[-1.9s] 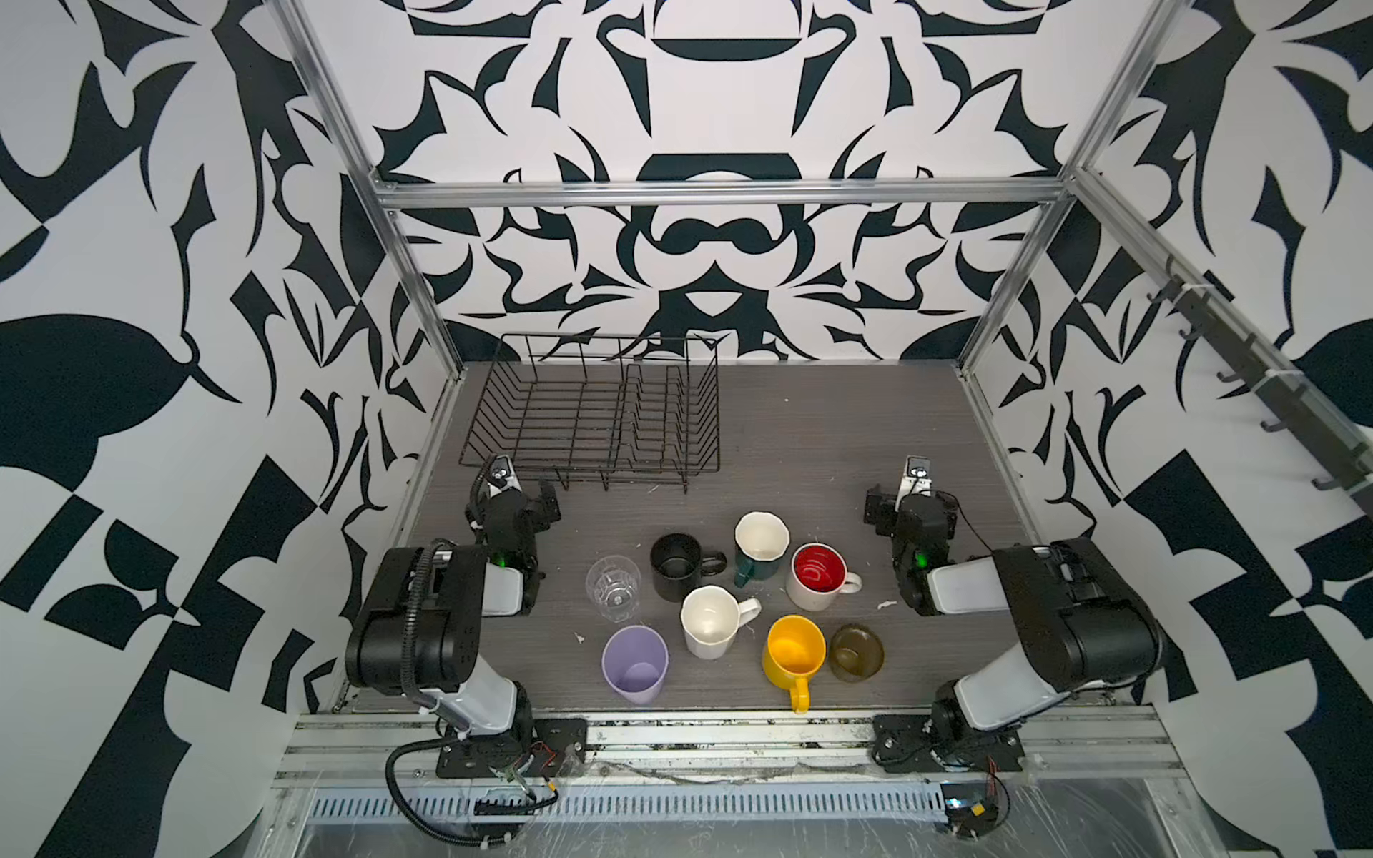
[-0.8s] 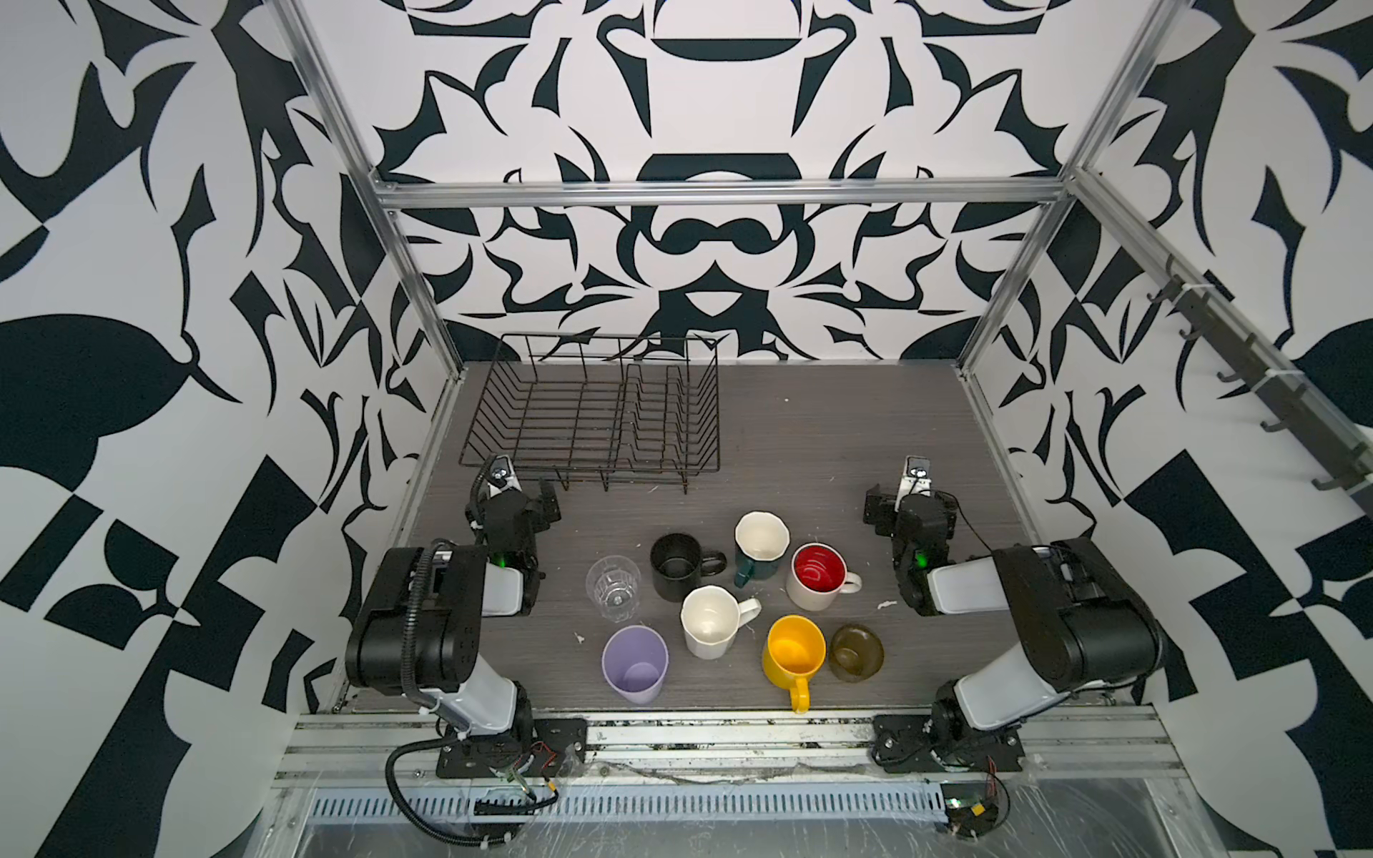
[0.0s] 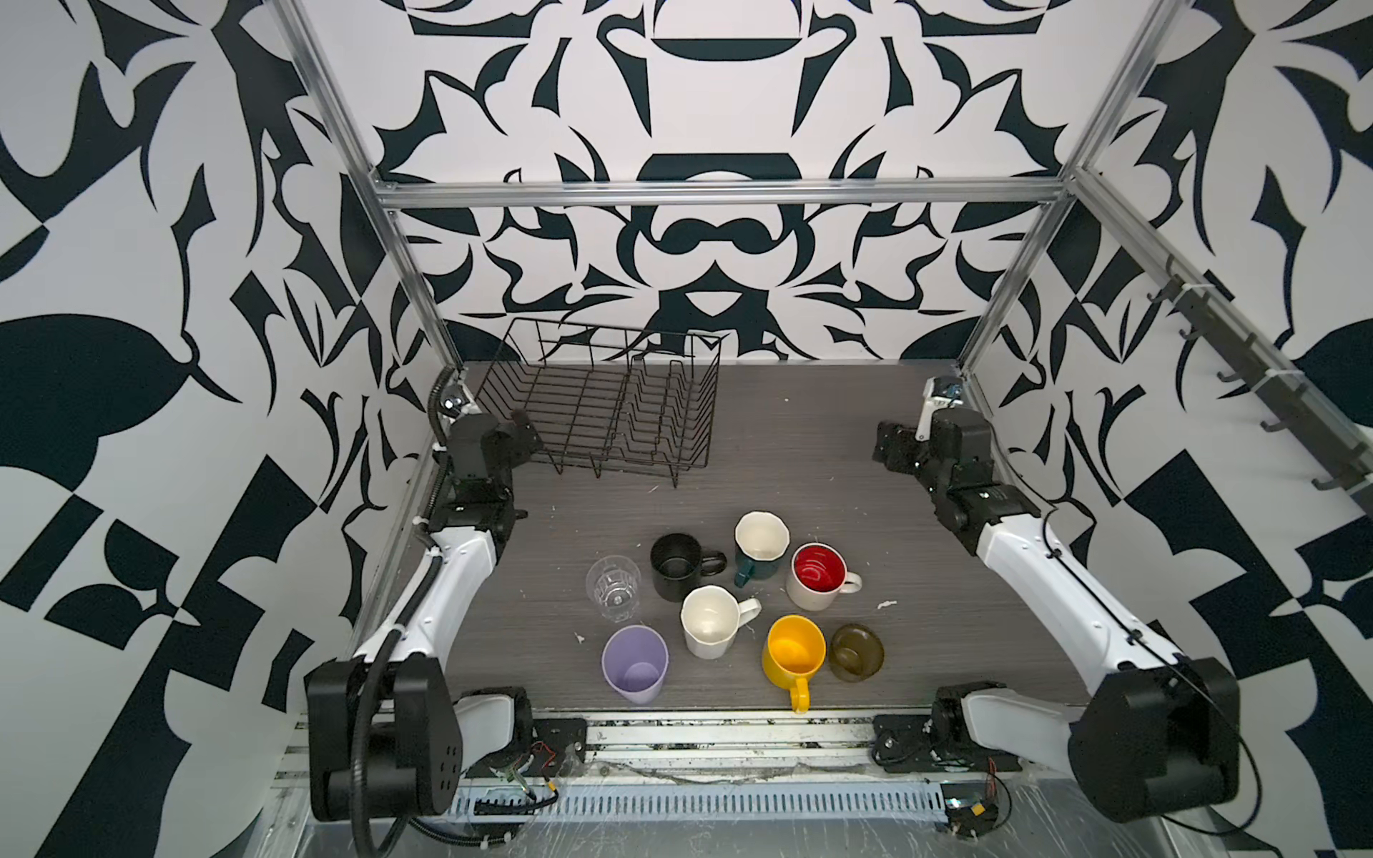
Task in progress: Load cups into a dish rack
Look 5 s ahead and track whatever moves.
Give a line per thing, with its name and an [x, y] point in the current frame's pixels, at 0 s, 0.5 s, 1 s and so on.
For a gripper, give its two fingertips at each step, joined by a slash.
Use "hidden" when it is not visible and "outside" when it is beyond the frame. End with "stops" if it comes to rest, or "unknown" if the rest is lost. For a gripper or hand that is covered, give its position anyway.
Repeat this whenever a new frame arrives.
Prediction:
white mug with red interior: [820, 575] [820, 575] [820, 575] [820, 575] [816, 575] [826, 566] [858, 503] [817, 425] [757, 398] [722, 395] [697, 400]
left gripper: [478, 414]/[526, 416] [486, 398]/[533, 405] [493, 382]/[540, 393] [502, 369]/[544, 386] [506, 365]/[545, 384] [509, 364]/[545, 384] [520, 360]/[555, 379] [571, 358]/[603, 363] [620, 373]/[641, 383] [636, 390]/[658, 415] [642, 401]/[666, 436]
right gripper: [877, 435]/[914, 433] [859, 485]/[884, 474] [840, 536]/[855, 516] [827, 561]/[842, 541] [820, 569]/[839, 557] [829, 564]/[839, 557] [871, 504]/[875, 489] [839, 431]/[845, 416] [778, 405]/[787, 392] [746, 400]/[752, 386] [723, 403]/[726, 388]

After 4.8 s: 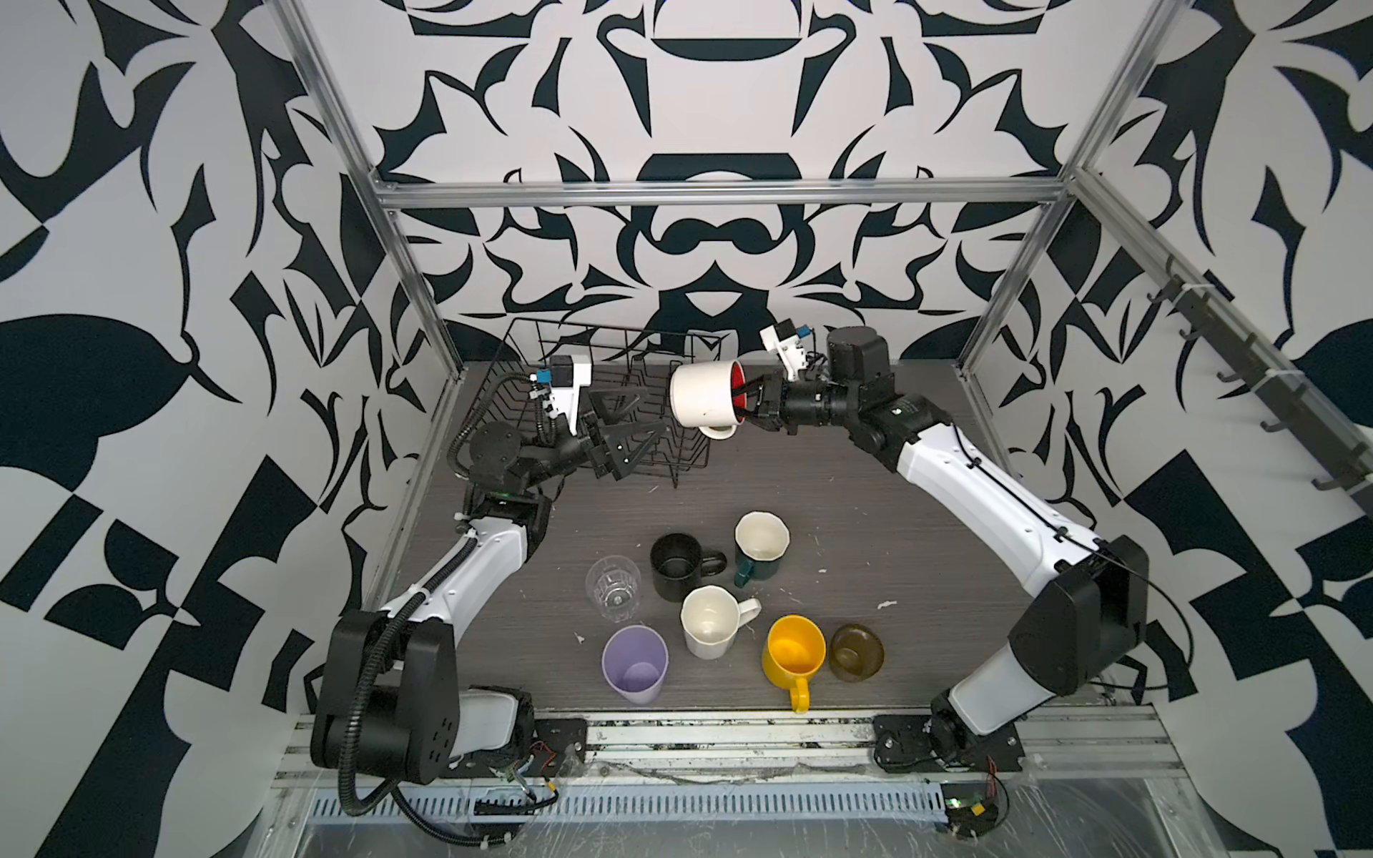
white mug with red interior: [706, 395] [687, 405] [667, 420] [653, 430] [648, 429] [647, 429] [646, 429] [643, 415] [629, 380] [606, 361] [569, 354]
left gripper: [641, 399]/[665, 433] [643, 403]/[668, 440] [644, 406]/[670, 447] [647, 408]/[672, 452] [648, 410]/[673, 452] [648, 410]/[672, 450] [648, 410]/[672, 448] [643, 397]/[667, 433] [629, 363]/[656, 386] [606, 347]/[636, 357] [567, 332]/[600, 339]
right gripper: [732, 399]/[736, 384] [714, 408]/[716, 392] [696, 421]/[695, 404] [683, 430]/[681, 413] [678, 429]/[676, 412] [677, 429]/[675, 411] [676, 429]/[674, 410] [695, 428]/[690, 404] [739, 418]/[733, 407] [786, 430]/[783, 418] [816, 449]/[826, 439]

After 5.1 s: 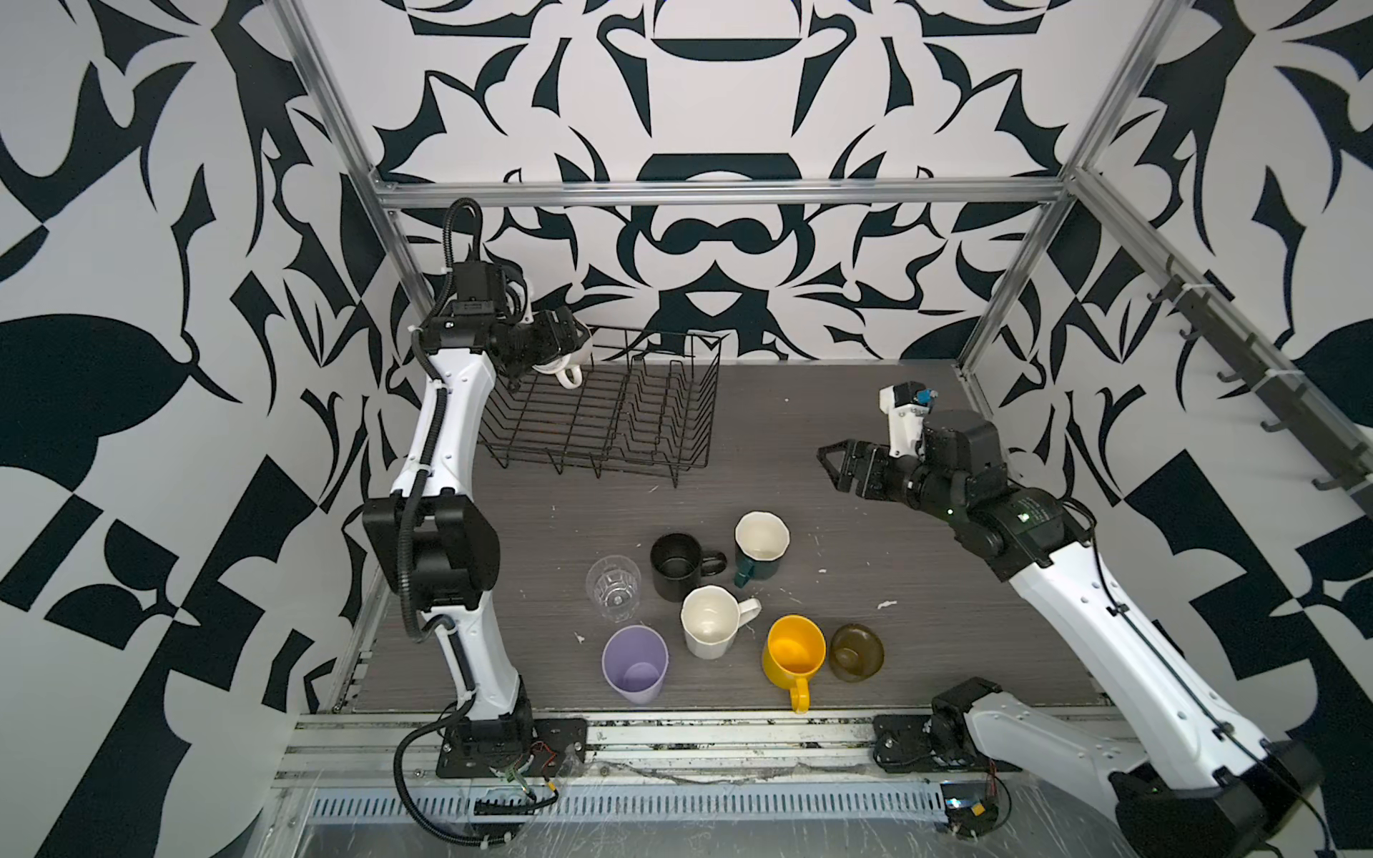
white mug with red interior: [562, 352] [560, 365] [550, 365] [540, 365] [537, 369] [534, 375] [533, 383] [532, 391] [533, 401] [535, 410] [537, 413]
left gripper: [560, 330]/[592, 335] [549, 343]/[586, 347] [539, 343]/[575, 348] [530, 343]/[564, 349] [525, 348]/[560, 354] [521, 354]/[558, 360] [518, 362]/[555, 368] [517, 371]/[554, 376] [517, 384]/[555, 386] [517, 395]/[556, 395] [520, 397]/[558, 397]
right gripper: [817, 455]/[828, 444] [815, 465]/[828, 453] [764, 450]/[774, 437] [712, 434]/[721, 421] [708, 433]/[716, 422] [717, 435]/[723, 427] [718, 432]/[726, 416] [748, 435]/[756, 414] [802, 444]/[809, 424] [845, 450]/[852, 431] [846, 451]/[852, 432]

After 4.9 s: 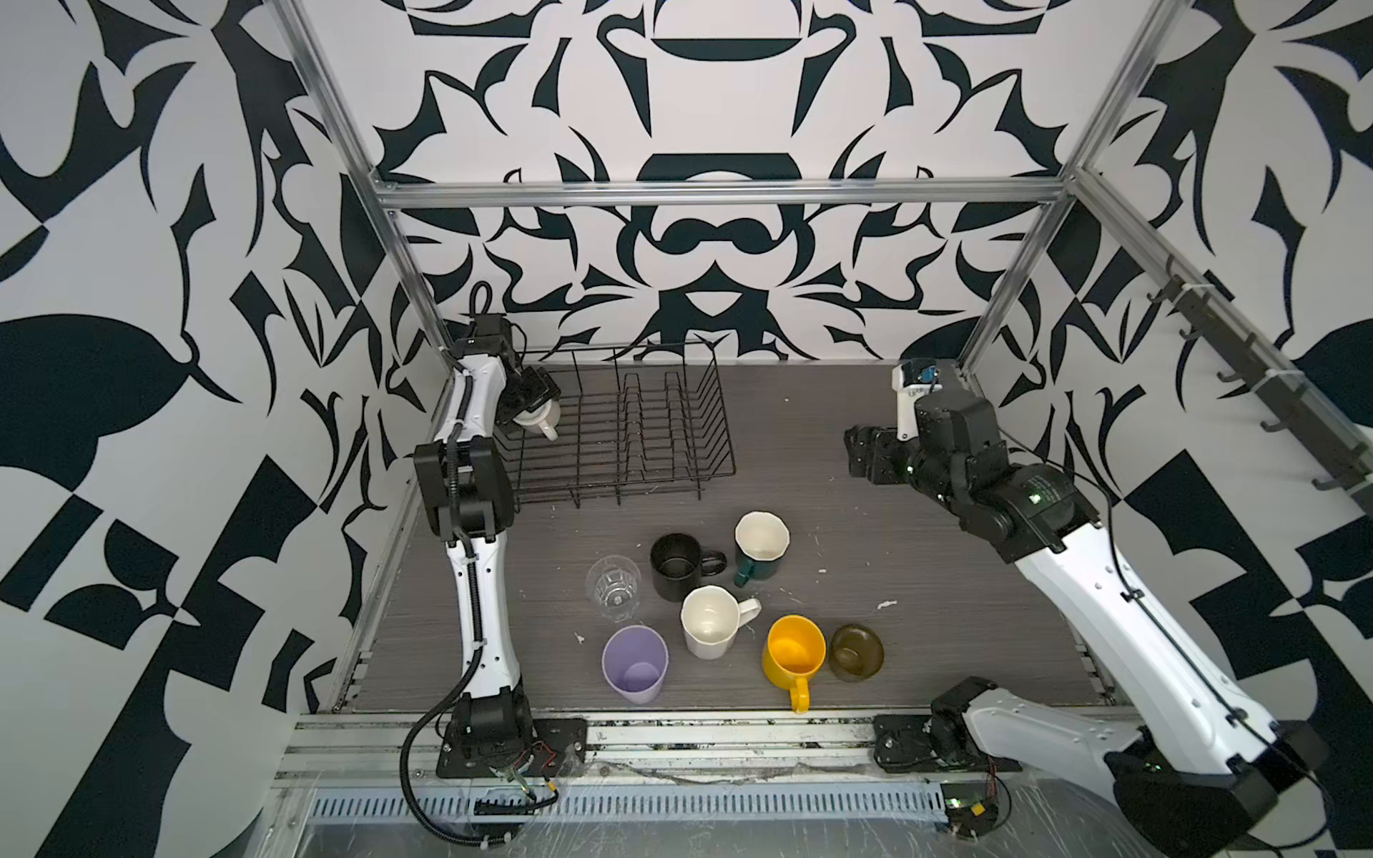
left gripper: [519, 397]/[558, 397] [521, 399]/[560, 399] [522, 400]/[562, 397] [523, 401]/[564, 395] [522, 394]/[564, 384] [518, 376]/[561, 367] [513, 341]/[552, 337] [509, 306]/[544, 308] [524, 354]/[556, 352] [528, 361]/[561, 361] [530, 364]/[562, 365]
right gripper: [845, 450]/[852, 431] [847, 452]/[853, 433] [846, 454]/[853, 434] [845, 455]/[852, 435] [841, 456]/[848, 437] [836, 458]/[843, 439] [818, 478]/[825, 458] [795, 503]/[803, 482] [780, 526]/[789, 503] [771, 535]/[784, 517] [767, 536]/[780, 524]

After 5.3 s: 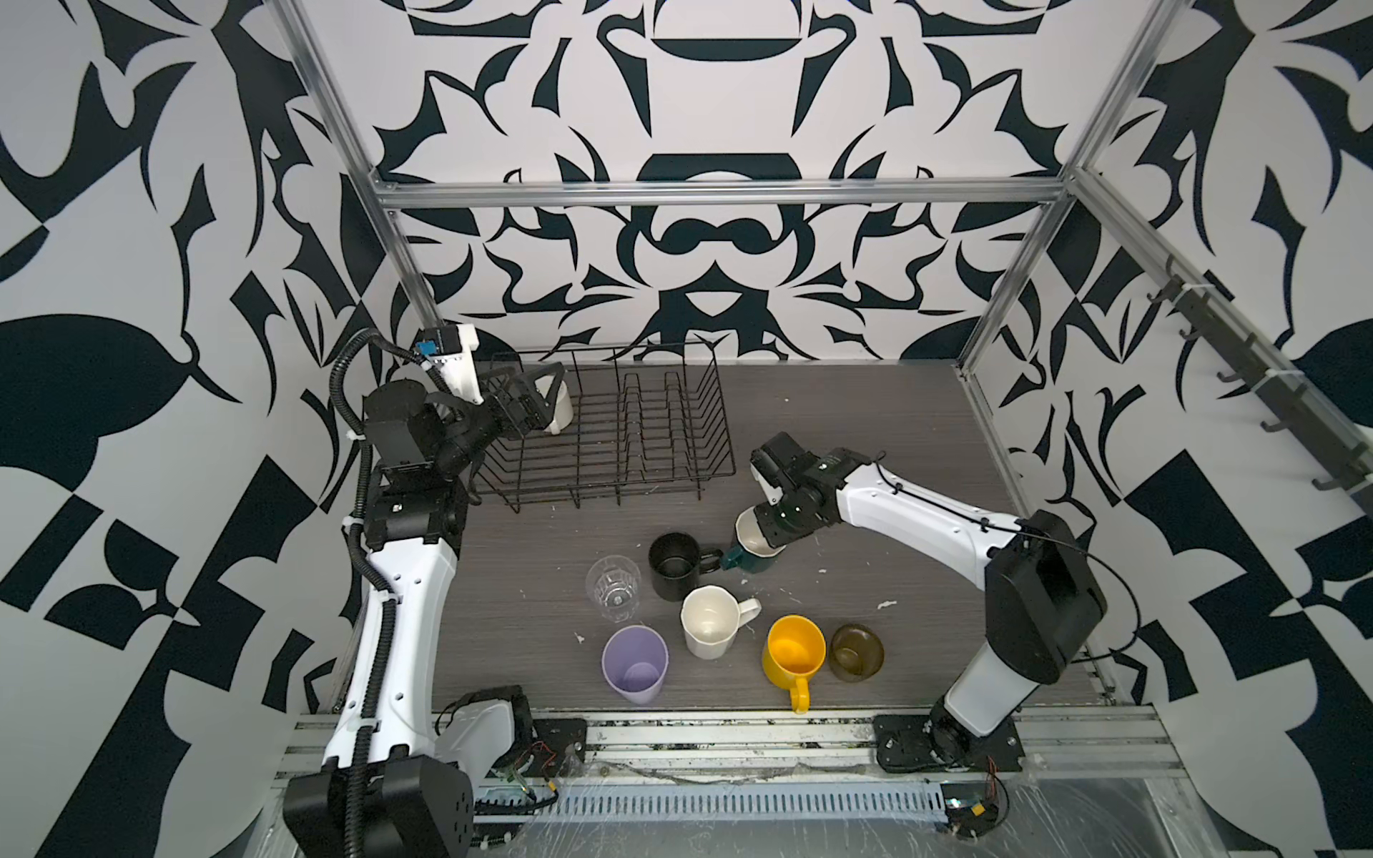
teal mug with white interior: [755, 541] [789, 526] [815, 490] [802, 461] [775, 434] [738, 435] [718, 438] [713, 439] stops
left gripper: [530, 365]/[562, 367] [528, 365]/[558, 367] [553, 377]/[585, 379] [601, 407]/[629, 418] [657, 445]/[679, 467] [682, 450]/[707, 476] [693, 448]/[719, 479] [697, 448]/[722, 480] [697, 447]/[721, 480] stops
right gripper: [768, 536]/[779, 526] [800, 526]/[811, 515] [836, 495]/[845, 483] [828, 468]/[837, 454] [804, 442]/[815, 428] [771, 439]/[779, 424] [752, 438]/[759, 423] [746, 441]/[752, 426] stops

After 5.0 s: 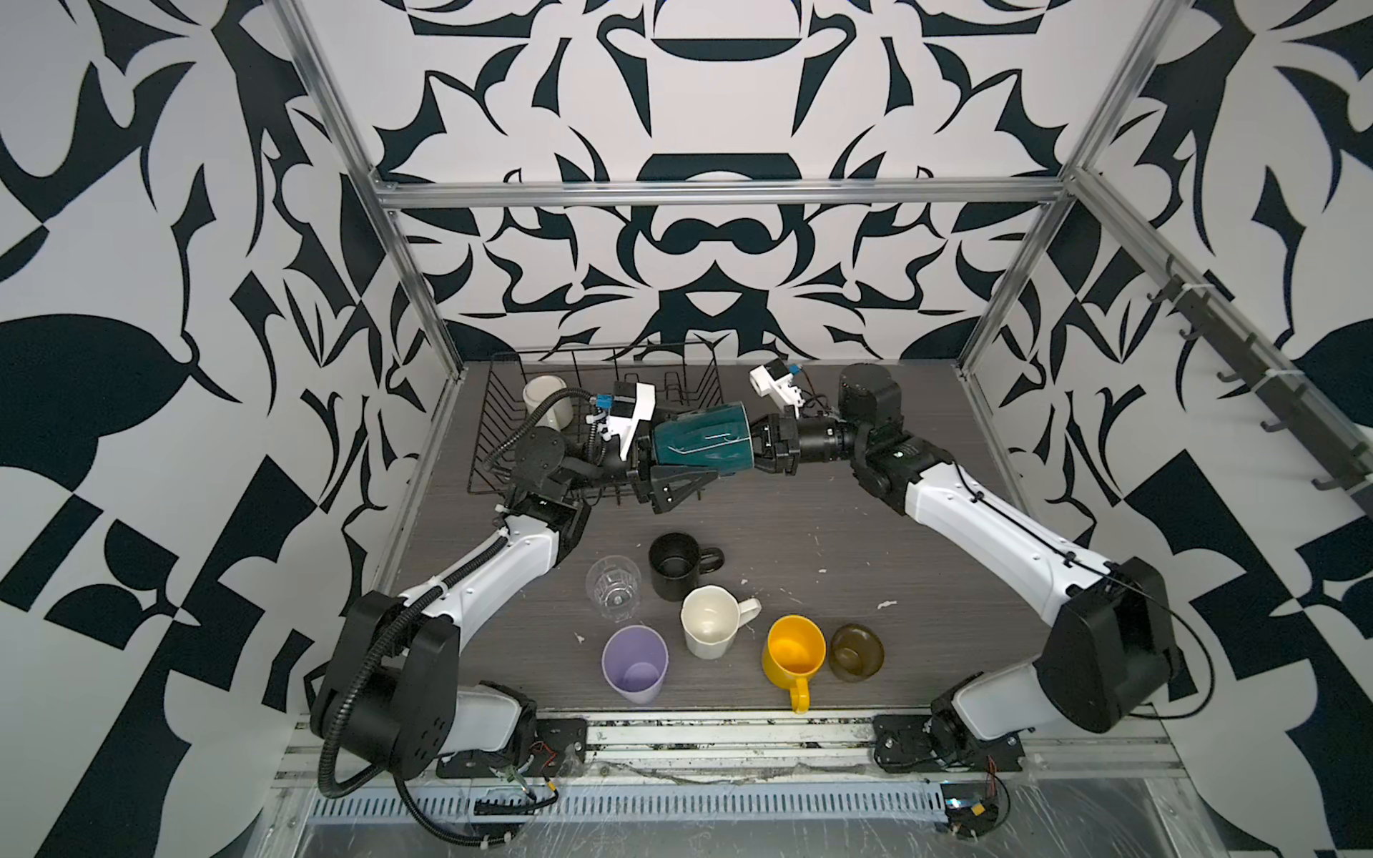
teal mug with white interior: [704, 440] [704, 437] [705, 437] [708, 436] [710, 426] [678, 376] [642, 369] [614, 367] [601, 384] [598, 397] [595, 403]
left gripper: [697, 435]/[719, 474] [697, 431]/[717, 469] [698, 430]/[717, 467] [699, 428]/[719, 465] [699, 421]/[721, 454] [675, 372]/[698, 395] [640, 363]/[667, 379] [609, 360]/[639, 373] [586, 371]/[622, 375] [581, 382]/[620, 384] [578, 389]/[616, 390]
right gripper: [738, 442]/[744, 427] [738, 441]/[744, 426] [740, 441]/[744, 424] [744, 443]/[748, 419] [750, 440]/[756, 409] [788, 429]/[789, 415] [803, 431]/[809, 420] [809, 442]/[815, 431] [815, 450]/[822, 442] [815, 461]/[822, 453] [814, 466]/[820, 457]

